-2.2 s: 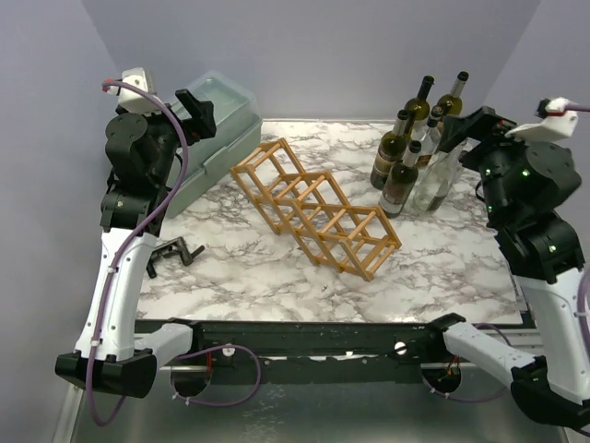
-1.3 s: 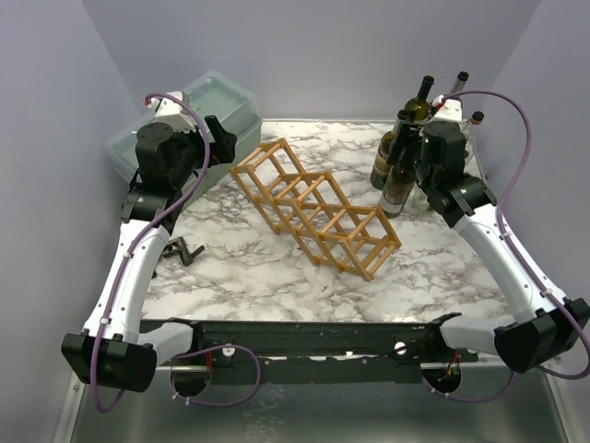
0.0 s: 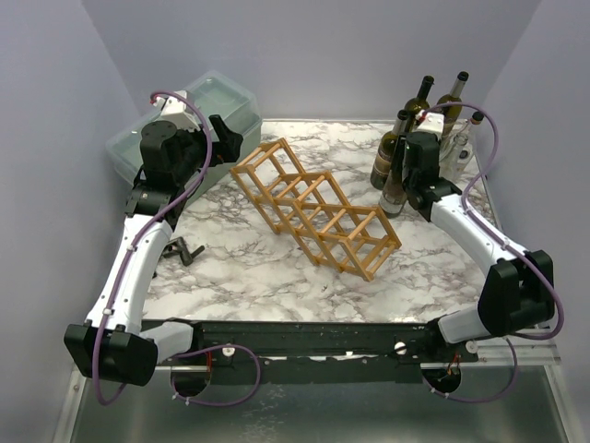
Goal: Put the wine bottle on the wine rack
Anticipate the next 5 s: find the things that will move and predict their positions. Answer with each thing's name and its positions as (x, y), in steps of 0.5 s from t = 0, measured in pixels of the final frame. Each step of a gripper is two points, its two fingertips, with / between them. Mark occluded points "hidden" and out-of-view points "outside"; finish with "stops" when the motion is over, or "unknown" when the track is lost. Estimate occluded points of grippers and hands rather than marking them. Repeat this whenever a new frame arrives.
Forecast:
green wine bottle with white-edged label: (399, 183) (402, 175) (405, 150) (391, 117) (325, 143) (265, 175) hidden (267, 275) (273, 270) (282, 270) (286, 270)
robot's left gripper: (210, 138)/(242, 136) (211, 140)/(243, 137) (214, 141)/(246, 138) (217, 141)/(248, 139) (221, 152)/(251, 147) (139, 129)/(178, 112) (155, 159)/(190, 148) (161, 157)/(196, 146) stops
robot's right gripper: (402, 153)/(419, 156) (408, 151)/(417, 152) (425, 112)/(435, 114) (410, 81)/(420, 82) (358, 58)/(364, 53) (253, 159)/(256, 148) (216, 277)/(216, 265) (231, 287)/(230, 278) (236, 286)/(234, 277) (246, 286)/(244, 278) (257, 290)/(254, 283)

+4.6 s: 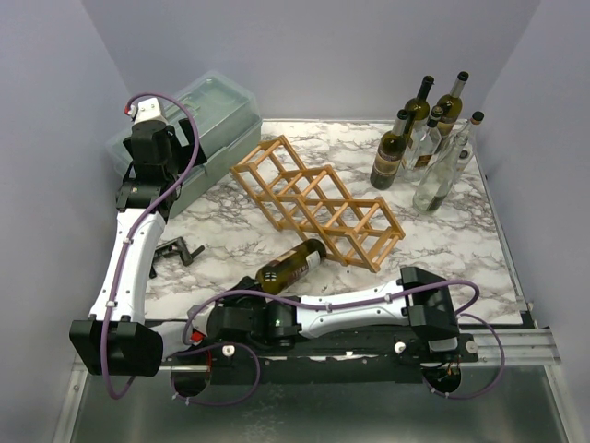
green wine bottle with white-edged label: (284, 270) (287, 270) (290, 270) (300, 267) (311, 253) (319, 242) (324, 236) (330, 229) stops
robot's right gripper: (247, 286)/(245, 278) (257, 291)/(254, 283) (257, 294)/(252, 286) (274, 290)/(269, 284) (282, 278)/(277, 272) (287, 265)/(282, 259) (293, 258)/(289, 252) (298, 250)/(295, 244) (300, 251)/(296, 245) (307, 262)/(293, 239) (296, 273)/(288, 241)

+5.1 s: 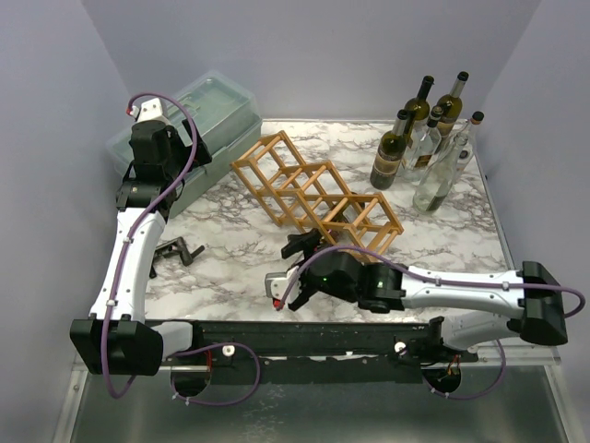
green wine bottle with brown and gold label: (389, 154) (389, 154) (389, 154) (389, 154) (389, 154) (389, 154) (388, 154) (386, 154) (389, 157) (405, 138) (403, 134)
robot's left gripper: (171, 156)/(204, 145) (200, 151)/(232, 144) (199, 132)/(232, 129) (202, 143)/(234, 137) (209, 147)/(239, 140) (211, 149)/(240, 142) (210, 150)/(240, 144) (209, 152)/(239, 145) (206, 151)/(236, 144) (202, 148)/(234, 141) (202, 147)/(233, 140)
robot's right gripper: (292, 271)/(288, 238) (292, 216)/(320, 183) (376, 119)/(420, 112) (391, 112)/(425, 119) (381, 118)/(413, 123) (383, 119)/(413, 125) (383, 124)/(408, 128) (389, 126)/(400, 127) (396, 127)/(405, 128) (425, 103)/(434, 106) (427, 103)/(436, 102)

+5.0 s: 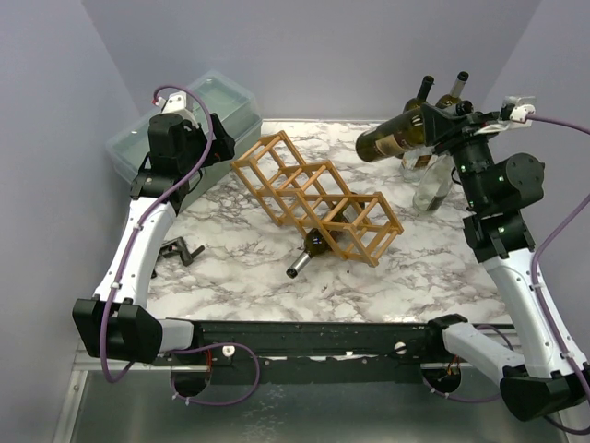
green wine bottle with brown and gold label: (403, 134) (360, 164) (296, 210) (253, 240) hidden (249, 235) (249, 231) (249, 226) (253, 223) (259, 221) (267, 215)
robot's left gripper: (202, 147)/(233, 140) (201, 146)/(233, 139) (199, 145)/(231, 139) (193, 144)/(226, 137) (188, 144)/(222, 136) stops
robot's right gripper: (426, 103)/(436, 102) (384, 132)/(389, 123) (288, 187)/(287, 176) (223, 237)/(224, 226) (218, 250)/(217, 240) (216, 250)/(215, 240) (217, 252)/(214, 244) (214, 245)/(211, 237) (220, 244)/(216, 237) (229, 241)/(226, 234) (237, 233)/(233, 227)

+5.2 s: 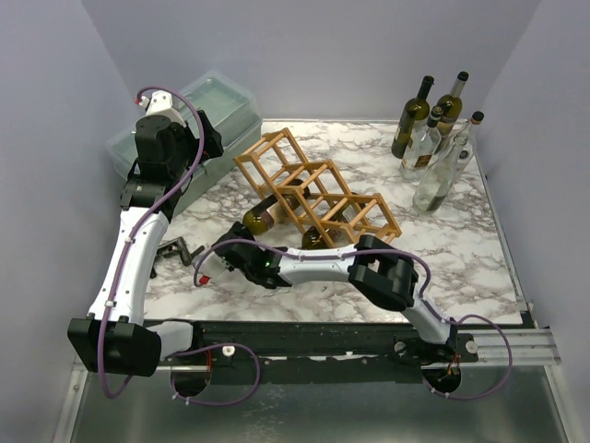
green wine bottle with brown and gold label: (270, 210) (277, 204) (283, 199) (289, 194) (293, 191) (295, 190) (295, 190) (295, 190) (295, 190) (294, 191) (292, 196)
robot's right gripper: (240, 230)/(236, 223) (248, 226)/(244, 219) (254, 219)/(250, 213) (261, 211)/(258, 205) (267, 209)/(262, 200) (269, 216)/(263, 189) (251, 223)/(256, 190) (243, 174)/(270, 150) (270, 182)/(290, 166) (282, 187)/(291, 177) (283, 197)/(289, 188)

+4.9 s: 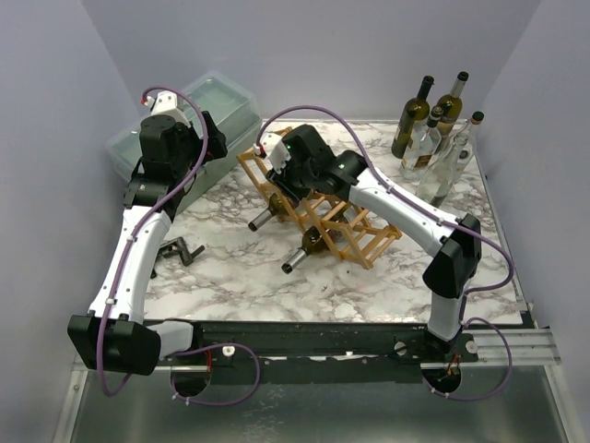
robot's right gripper: (283, 195)/(289, 185) (285, 207)/(294, 189) (283, 187)/(302, 160) (330, 139)/(368, 123) (395, 101)/(432, 106) (410, 97)/(441, 106) (416, 98)/(442, 105) (420, 103)/(443, 110) (422, 106)/(441, 112) (421, 112)/(435, 116) (420, 115)/(433, 118)

